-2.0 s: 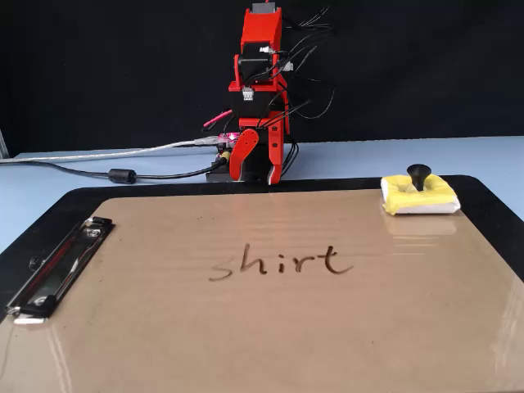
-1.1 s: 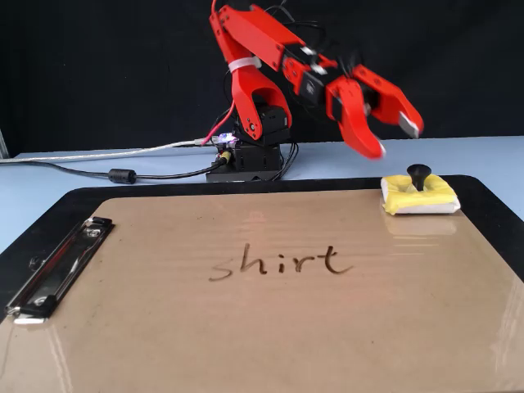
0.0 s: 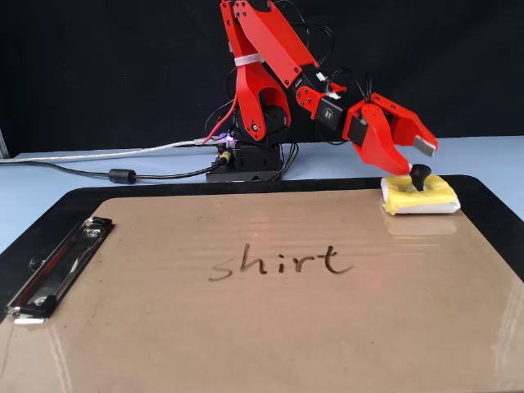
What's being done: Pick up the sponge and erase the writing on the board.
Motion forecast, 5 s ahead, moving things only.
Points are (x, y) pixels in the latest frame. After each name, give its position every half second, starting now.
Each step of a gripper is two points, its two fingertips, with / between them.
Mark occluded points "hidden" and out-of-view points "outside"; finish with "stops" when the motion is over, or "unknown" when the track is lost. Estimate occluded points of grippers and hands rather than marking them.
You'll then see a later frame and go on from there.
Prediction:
yellow and white sponge with black knob: (420, 193) (420, 193) (420, 194) (420, 194) (421, 193) (414, 195) (324, 212) (247, 242) (223, 278) (228, 278) (236, 235)
red robot gripper: (409, 172)/(433, 155) (424, 180)/(446, 163) (429, 194)/(448, 178) (422, 196)/(440, 182) (428, 194)/(440, 183) (425, 196)/(435, 186) (323, 212)/(340, 209) (234, 242)/(257, 245) (205, 282)/(226, 284) (210, 284)/(230, 285) (221, 242)/(238, 244)

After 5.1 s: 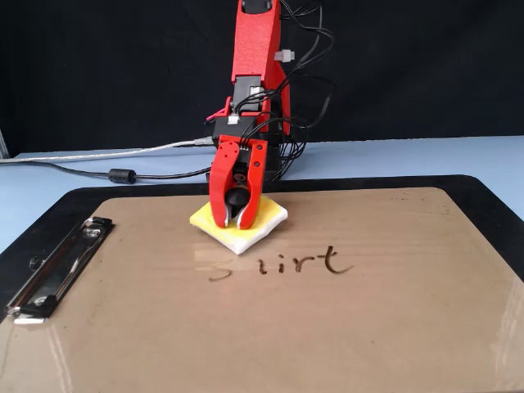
yellow and white sponge with black knob: (238, 219) (216, 228) (237, 226) (258, 224) (282, 237) (301, 251) (274, 216) (258, 217) (245, 231) (270, 232) (324, 231)
red robot gripper: (224, 227)/(241, 228) (198, 232)/(215, 235) (222, 231)/(238, 233) (245, 230)/(262, 230) (272, 244)/(290, 243) (295, 258)/(313, 256) (267, 222)/(283, 222) (248, 221)/(264, 221) (232, 235)/(249, 237) (261, 238)/(278, 238) (325, 239)/(341, 236)

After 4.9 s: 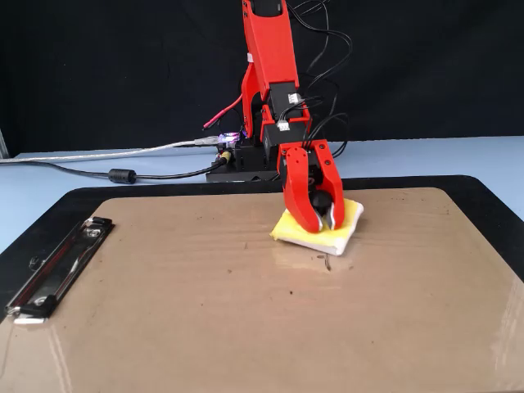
yellow and white sponge with black knob: (318, 223) (351, 265) (348, 257) (331, 241) (306, 235) (282, 229) (256, 230) (238, 255) (266, 279) (323, 254) (391, 232)
red robot gripper: (318, 231)/(334, 228) (357, 274)/(374, 269) (353, 267)/(370, 262) (333, 249)/(349, 246) (304, 241)/(320, 239) (274, 234)/(291, 233) (243, 233)/(261, 233) (223, 257)/(241, 259) (256, 281)/(276, 283) (325, 259)/(343, 257) (404, 236)/(418, 229)

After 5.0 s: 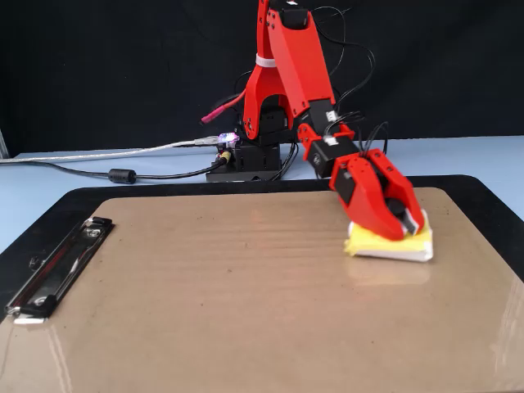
yellow and white sponge with black knob: (391, 234) (401, 203) (415, 198) (420, 197) stops
red robot gripper: (403, 238)/(418, 232) (415, 205)/(427, 196) (433, 199)/(443, 190) (438, 203)/(452, 190) (437, 210)/(461, 192) (441, 198)/(464, 179) (393, 144)/(430, 124) (297, 171)/(332, 159) (221, 192)/(257, 186) (230, 183)/(266, 181) (240, 174)/(276, 175)

